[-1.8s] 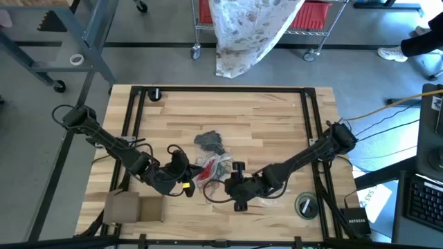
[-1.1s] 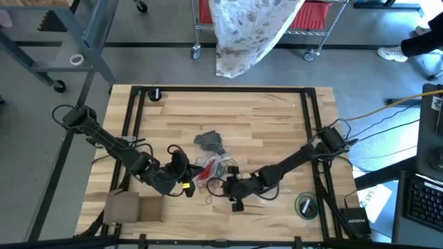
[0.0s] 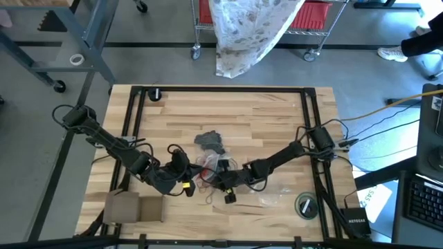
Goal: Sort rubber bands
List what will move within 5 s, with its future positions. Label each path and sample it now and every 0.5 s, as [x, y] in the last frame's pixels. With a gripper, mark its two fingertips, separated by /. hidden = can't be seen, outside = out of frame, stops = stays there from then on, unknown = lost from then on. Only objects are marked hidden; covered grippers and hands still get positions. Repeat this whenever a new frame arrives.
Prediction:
red rubber band: [207, 187] [207, 187] [207, 187] [207, 187] [207, 187] [207, 187] [215, 185] [228, 181] [236, 175] [243, 175] [245, 173]
robot's right gripper: [213, 185]/[213, 182] [216, 183]/[216, 183] [218, 187]/[218, 185] [216, 185]/[215, 180] [215, 186]/[214, 182] [215, 182]/[215, 182] [222, 181]/[222, 181] [232, 176]/[232, 176] [232, 168]/[232, 168] [248, 171]/[248, 171] [265, 170]/[265, 167]

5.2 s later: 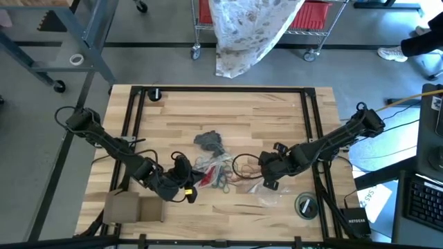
red rubber band: [246, 172] [246, 172] [246, 172] [243, 169] [239, 166] [227, 175] hidden hidden hidden hidden hidden
robot's right gripper: [265, 171]/[267, 165] [254, 177]/[255, 168] [253, 174]/[254, 169] [258, 168]/[258, 168] [240, 157]/[240, 157] [225, 169]/[225, 169] [215, 173]/[215, 173] [213, 164]/[213, 163] [230, 181]/[229, 172] [251, 175]/[250, 169] [247, 178]/[247, 173]

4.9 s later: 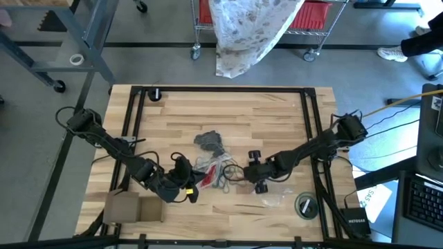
robot's right gripper: [248, 176]/[247, 171] [246, 176]/[245, 171] [248, 177]/[248, 176] [243, 172]/[243, 172] [221, 183]/[221, 183] [212, 173]/[212, 173] [210, 167]/[210, 167] [212, 169]/[212, 169] [211, 167]/[211, 167] [212, 175]/[212, 175] [212, 175]/[212, 173]

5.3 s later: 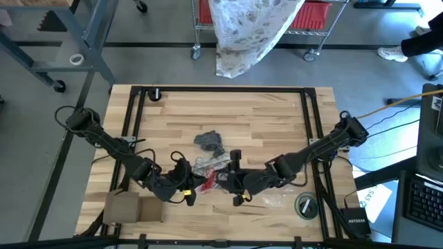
robot's right gripper: [216, 181]/[215, 172] [226, 181]/[225, 171] [235, 197]/[233, 188] [233, 197]/[232, 190] [233, 193]/[232, 189] [240, 192]/[240, 192] [229, 190]/[229, 190] [219, 183]/[219, 183] [217, 176]/[217, 176] [217, 183]/[217, 183] [215, 186]/[215, 186]

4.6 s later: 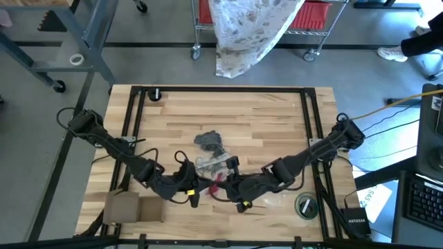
clear plastic bag of red rubber bands: [215, 185] [215, 185] [216, 187] [214, 196] [214, 201] [221, 201] [223, 196] [221, 194] stops
robot's left gripper: [214, 183]/[214, 183] [214, 184]/[214, 184] [213, 185]/[213, 185] [209, 200]/[209, 200] [208, 201]/[208, 201] [207, 196]/[207, 196] [217, 187]/[217, 189] [219, 183]/[220, 188] [225, 179]/[226, 191] [224, 182]/[224, 192] [220, 188]/[220, 189]
robot's right gripper: [218, 185]/[218, 185] [214, 185]/[214, 184] [232, 190]/[230, 179] [227, 197]/[225, 187] [226, 194]/[226, 193] [232, 193]/[232, 193] [233, 188]/[233, 188] [233, 187]/[233, 187] [229, 187]/[229, 187] stops

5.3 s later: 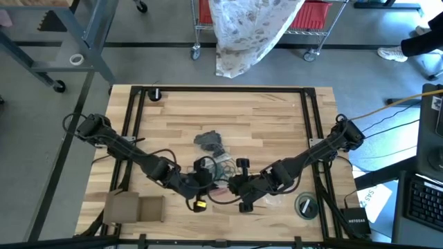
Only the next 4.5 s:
clear plastic bag of red rubber bands: [219, 191] [221, 189] [217, 190] [215, 191] [214, 191] [215, 190] [216, 189] [220, 186] [238, 155] [254, 132]
robot's left gripper: [217, 190]/[217, 190] [205, 194]/[205, 194] [208, 194]/[208, 194] [210, 195]/[210, 195] [210, 196]/[210, 196] [204, 196]/[204, 196] [195, 198]/[195, 198] [190, 198]/[190, 198] [190, 199]/[191, 199] [196, 201]/[196, 201]
robot's right gripper: [230, 187]/[230, 187] [238, 182]/[238, 182] [222, 192]/[222, 188] [213, 195]/[212, 189] [216, 191]/[216, 191] [221, 188]/[221, 188] [225, 188]/[225, 188] [229, 183]/[229, 183] [247, 152]/[247, 152] [261, 127]/[261, 127]

